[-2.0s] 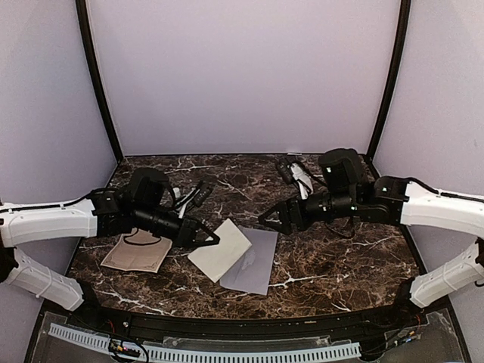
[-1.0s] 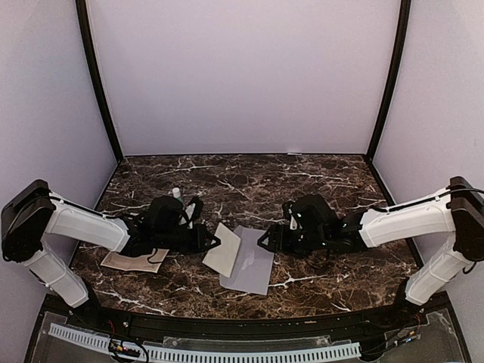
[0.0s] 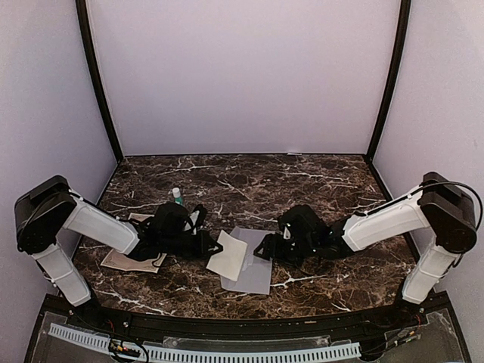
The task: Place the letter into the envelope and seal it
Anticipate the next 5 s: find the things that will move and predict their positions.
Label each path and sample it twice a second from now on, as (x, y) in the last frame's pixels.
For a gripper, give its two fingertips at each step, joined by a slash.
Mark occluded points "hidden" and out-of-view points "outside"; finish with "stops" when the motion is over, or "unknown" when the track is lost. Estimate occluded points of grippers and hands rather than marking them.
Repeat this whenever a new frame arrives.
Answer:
folded cream letter: (228, 256) (226, 255) (225, 254) (222, 255) (220, 255) (219, 256) (220, 255) (220, 254) (220, 254) (218, 256) (218, 259)
robot's left gripper: (222, 248)/(222, 248) (222, 249)/(222, 249) (218, 247)/(219, 247) (216, 249)/(216, 249) (211, 249)/(211, 249) (215, 252)/(216, 251) (211, 246)/(211, 246) (213, 248)/(214, 248) stops
robot's right gripper: (255, 253)/(273, 259) (253, 252)/(270, 259) (258, 258)/(267, 263) (260, 260)/(262, 262) stops

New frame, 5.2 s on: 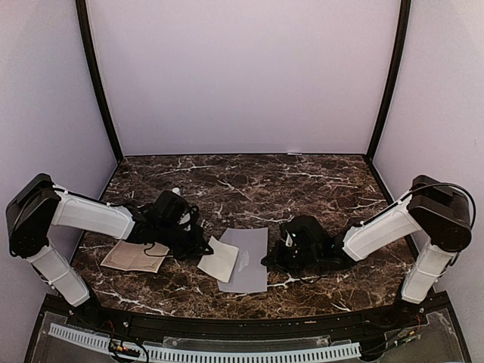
folded cream letter: (219, 259) (222, 260) (226, 258) (226, 254) (222, 221) (224, 212) (227, 211) (233, 192) (237, 175) (238, 168) (238, 169)
robot's left gripper: (212, 252)/(212, 252) (215, 252)/(215, 252) (217, 251)/(218, 250) (223, 248)/(223, 248) (213, 209)/(213, 208) (214, 200)/(214, 200) (217, 203)/(216, 203) (234, 212)/(227, 213) (235, 207)/(230, 208) (237, 208)/(236, 208) (237, 203)/(237, 203)
robot's right gripper: (262, 262)/(263, 262) (262, 261)/(263, 262) (262, 262)/(263, 263) (260, 260)/(265, 263) (273, 224)/(288, 232) (247, 218)/(253, 217) (242, 208)/(242, 208) (246, 192)/(246, 192) (255, 170)/(255, 170) stops

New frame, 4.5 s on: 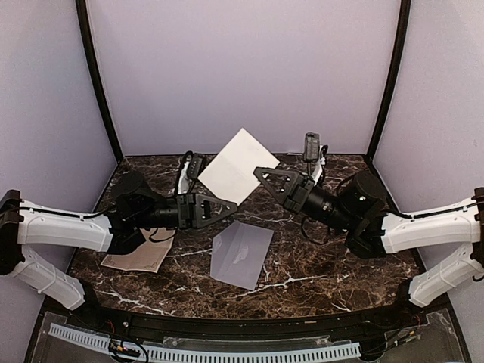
folded cream letter: (238, 168) (237, 169) (234, 160) (234, 160) (233, 161) (231, 167) (228, 174) (228, 181) (227, 180) (225, 179) (232, 188)
robot's left gripper: (237, 207)/(236, 207) (236, 203)/(236, 203) (235, 196)/(235, 196) (235, 197)/(235, 197) (234, 198)/(234, 198) (231, 205)/(231, 205) (228, 213)/(228, 213) (226, 217)/(226, 217) (225, 217)/(225, 217) (224, 215)/(224, 215) (197, 195)/(197, 195)
robot's right gripper: (256, 170)/(256, 170) (254, 173)/(255, 173) (237, 197)/(239, 196) (236, 192)/(238, 191) (237, 188)/(237, 188) (236, 192)/(236, 192) (247, 172)/(247, 172) (258, 163)/(258, 163) (260, 160)/(262, 159) (255, 168)/(255, 168) (258, 173)/(258, 173)

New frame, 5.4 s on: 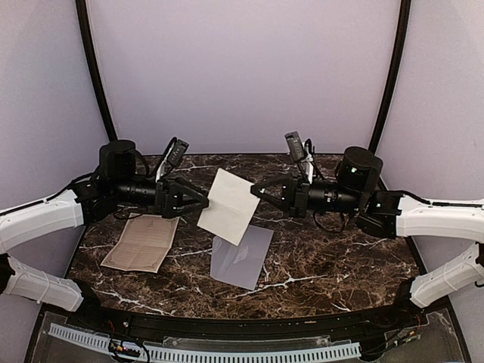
folded cream letter: (229, 206) (222, 219) (221, 230) (222, 237) (220, 240) (219, 248) (221, 252) (222, 253) (224, 255) (232, 259) (230, 260)
robot's left gripper: (208, 197)/(208, 203) (212, 211)/(212, 211) (220, 224)/(220, 224) (220, 228)/(220, 228) (216, 232)/(216, 232) (214, 240)/(214, 240) (215, 244)/(215, 244) (217, 246)/(217, 246) (219, 248)/(220, 248) (226, 253)/(226, 253) (222, 250)/(226, 249)
robot's right gripper: (252, 189)/(252, 189) (242, 199)/(243, 198) (253, 203)/(269, 203) (255, 225)/(273, 230) (255, 232)/(274, 239) (255, 242)/(273, 250) (253, 243)/(269, 250) (249, 243)/(265, 250) (247, 243)/(263, 250) (245, 245)/(260, 251) (251, 250)/(260, 254)

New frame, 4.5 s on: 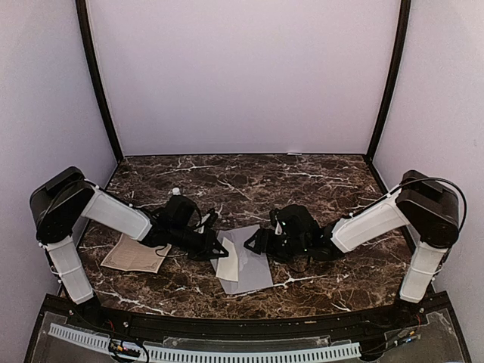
lavender-grey envelope: (243, 259) (238, 261) (234, 261) (233, 260) (234, 260) stops
robot's left gripper: (226, 254)/(227, 254) (222, 250)/(225, 249) (224, 252)/(224, 252) (220, 254)/(227, 252) (213, 256)/(222, 254) (215, 266)/(224, 264) (221, 270)/(230, 268) (231, 267)/(239, 265) (222, 260)/(234, 258) (220, 265)/(233, 263) (223, 267)/(237, 264)
robot's right gripper: (245, 245)/(260, 251) (252, 251)/(260, 255) (254, 253)/(257, 255) (254, 251)/(254, 251) (255, 252)/(255, 252) (256, 253)/(256, 253) stops

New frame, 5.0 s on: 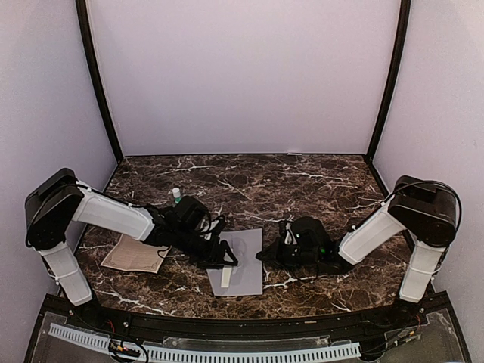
robot's left gripper: (224, 267)/(237, 264) (228, 267)/(241, 263) (229, 266)/(242, 263) (219, 264)/(236, 260) (225, 264)/(241, 259) (229, 264)/(245, 258) (233, 264)/(249, 257) (223, 260)/(242, 256) (187, 227)/(207, 222) (113, 234)/(132, 215) (98, 262)/(113, 237)
robot's right gripper: (257, 256)/(257, 256) (258, 256)/(258, 256) (258, 256)/(258, 256) (258, 256)/(258, 256) (258, 256)/(258, 256) (260, 257)/(260, 258) (260, 257)/(260, 257) (260, 254)/(260, 254) (257, 245)/(271, 254) (269, 225)/(290, 234) (280, 225)/(302, 234)

